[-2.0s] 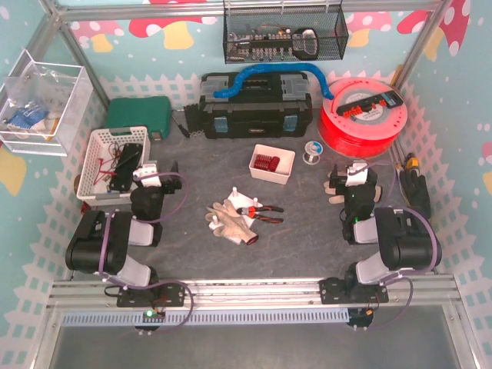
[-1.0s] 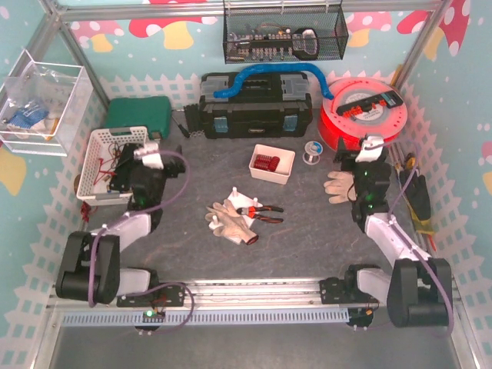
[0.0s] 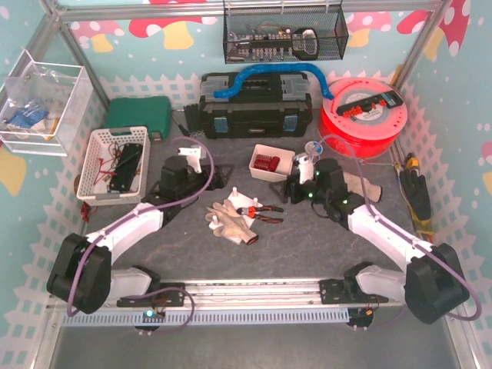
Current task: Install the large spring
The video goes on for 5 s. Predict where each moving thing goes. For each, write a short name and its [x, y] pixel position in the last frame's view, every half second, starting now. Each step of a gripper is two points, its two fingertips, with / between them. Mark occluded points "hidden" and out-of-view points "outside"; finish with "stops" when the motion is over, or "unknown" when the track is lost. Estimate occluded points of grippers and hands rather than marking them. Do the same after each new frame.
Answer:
beige work glove: [231, 222] [231, 222] [231, 222] [230, 221] [233, 215] [282, 189] [333, 183] [343, 180] [343, 186] stops
robot's left gripper: [212, 167]/[233, 167] [203, 179]/[227, 180] [199, 179]/[224, 180] [199, 177]/[223, 178] [198, 177]/[222, 178] [196, 177]/[221, 179] [199, 178]/[223, 181] [198, 178]/[222, 180] [199, 179]/[223, 181] stops
robot's right gripper: [270, 185]/[287, 178] [253, 233]/[263, 220] [239, 245]/[248, 229] [242, 240]/[246, 232] [240, 214]/[241, 213] [299, 184]/[300, 184] [339, 183]/[340, 183] [359, 175]/[360, 175] [341, 192]/[360, 203] [310, 185]/[327, 186] [269, 207]/[277, 200]

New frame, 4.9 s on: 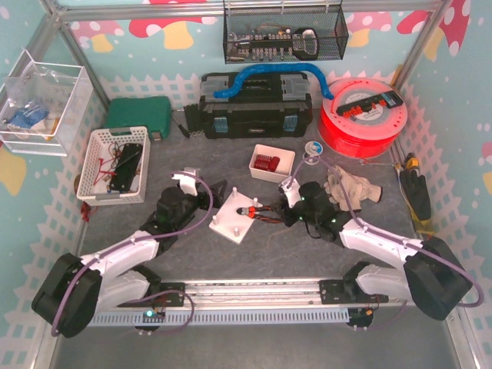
orange and black pliers: [260, 213] [260, 213] [260, 213] [259, 215] [259, 213] [265, 203] [303, 192] [316, 205] [323, 212] stops
robot's left gripper: [203, 178]/[226, 182] [200, 177]/[224, 180] [199, 177]/[223, 180] [199, 177]/[223, 180] [200, 178]/[224, 181] [200, 177]/[224, 181] [201, 177]/[224, 181] [201, 177]/[224, 181] [202, 177]/[225, 181] [208, 179]/[229, 184] [225, 170]/[244, 164]
robot's right gripper: [271, 205]/[279, 198] [259, 213]/[264, 206] [257, 217]/[262, 210] [255, 223]/[259, 216] [255, 221]/[257, 218] [256, 205]/[259, 202] [298, 191]/[302, 190] [313, 211]/[317, 212] [307, 201]/[323, 205] [293, 168]/[315, 169] [276, 155]/[289, 154]

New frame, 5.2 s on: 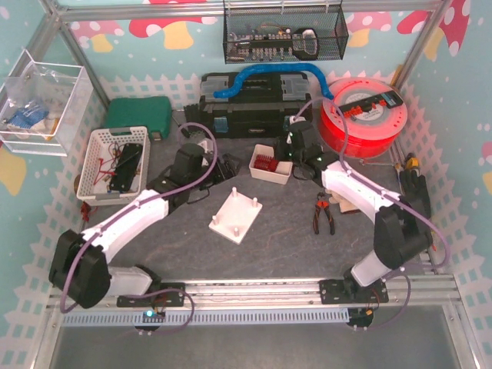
large red spring: [274, 164] [274, 164] [274, 164] [273, 164] hidden hidden hidden [259, 154] [248, 162] stops
robot's left gripper: [221, 172]/[242, 162] [210, 178]/[233, 168] [209, 175]/[232, 167] [208, 174]/[231, 167] [207, 175]/[231, 168] [198, 172]/[222, 163] [196, 170]/[216, 159] [223, 158]/[237, 152] [236, 154]/[248, 147] [241, 159]/[250, 153] [242, 159]/[248, 156]
robot's right gripper: [273, 143]/[285, 144] [267, 154]/[278, 156] [269, 157]/[279, 160] [269, 160]/[280, 163] [272, 162]/[280, 164] [272, 159]/[279, 160] [268, 148]/[276, 147] [256, 161]/[262, 155] [244, 166]/[249, 159] stops

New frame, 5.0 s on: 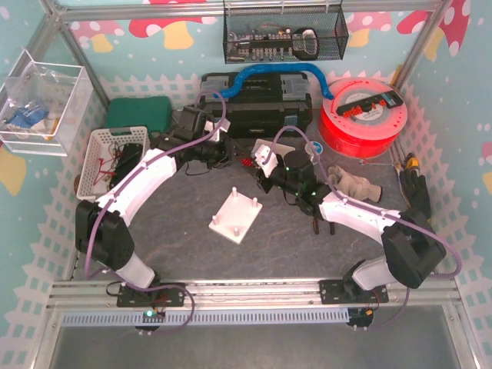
large red spring: [248, 161] [245, 164] [239, 167] [237, 174] [235, 183] [234, 189] stops
robot's left gripper: [242, 159]/[248, 156] [239, 160]/[246, 156] [233, 163]/[241, 162] [232, 168]/[240, 167] [230, 177]/[238, 177] [230, 182]/[238, 182] [230, 184]/[239, 185] [228, 187]/[243, 187] [210, 167]/[233, 161] [200, 166]/[227, 159] [200, 167]/[227, 159]
robot's right gripper: [244, 166]/[249, 159] [240, 172]/[252, 155] [254, 178]/[276, 157] [265, 172]/[290, 155] [266, 171]/[291, 155] [266, 171]/[292, 155] [264, 170]/[290, 154] [263, 158]/[288, 145] [262, 144]/[276, 137] [260, 155]/[268, 149] [261, 154]/[271, 147]

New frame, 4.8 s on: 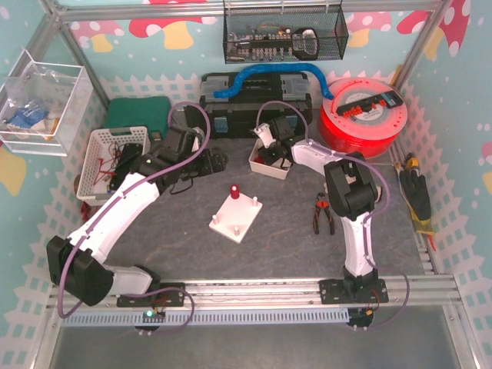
large red spring: [264, 155] hidden hidden hidden hidden [267, 151] [261, 149] [243, 158] stops
robot's left gripper: [200, 166]/[226, 159] [200, 167]/[227, 159] [201, 168]/[228, 160] [201, 168]/[227, 160] [199, 168]/[225, 160] [196, 168]/[221, 158] [218, 159]/[234, 151] [232, 158]/[242, 153] [232, 158]/[244, 152] [230, 158]/[243, 151] [233, 155]/[242, 149]
robot's right gripper: [261, 156]/[270, 149] [263, 157]/[272, 151] [265, 156]/[271, 152] [264, 157]/[269, 153] [265, 156]/[270, 151] [270, 157]/[274, 152] [253, 156]/[257, 149] [239, 162]/[243, 154] stops

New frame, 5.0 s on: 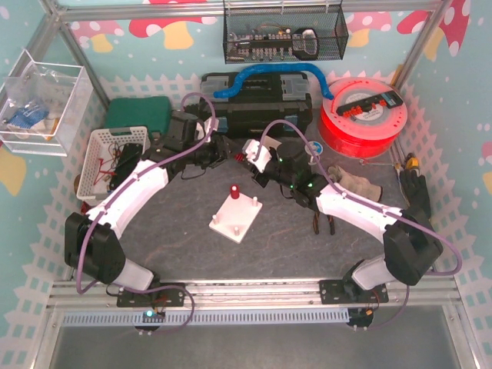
large red spring: [241, 158] [241, 156] [239, 163] [227, 175] hidden hidden hidden hidden [216, 221] stops
robot's left gripper: [233, 155]/[241, 150] [236, 157]/[243, 152] [235, 160]/[239, 157] [218, 177]/[225, 177] [217, 199]/[225, 200] [207, 207]/[215, 208] [209, 210]/[217, 211] [211, 214]/[220, 215] [206, 206]/[228, 209] [196, 177]/[223, 178] [193, 190]/[219, 190]
robot's right gripper: [240, 161]/[244, 154] [238, 159]/[243, 152] [236, 169]/[247, 153] [244, 182]/[265, 166] [265, 186]/[290, 179] [277, 193]/[303, 187] [277, 196]/[302, 191] [277, 197]/[302, 191] [272, 186]/[298, 181] [275, 149]/[295, 143] [268, 159]/[280, 154]

